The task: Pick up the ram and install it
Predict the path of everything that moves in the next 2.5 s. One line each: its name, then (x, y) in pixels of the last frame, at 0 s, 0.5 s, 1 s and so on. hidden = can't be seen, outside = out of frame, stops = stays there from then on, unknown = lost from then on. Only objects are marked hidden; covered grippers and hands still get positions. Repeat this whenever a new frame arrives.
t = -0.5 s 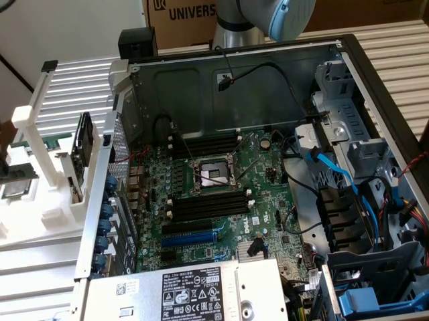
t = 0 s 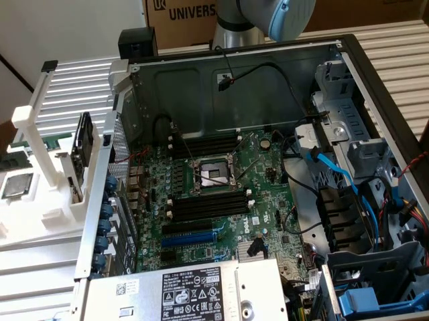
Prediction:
green RAM stick: (11, 160) (11, 161) (10, 159) (9, 149) (7, 137) (8, 127)

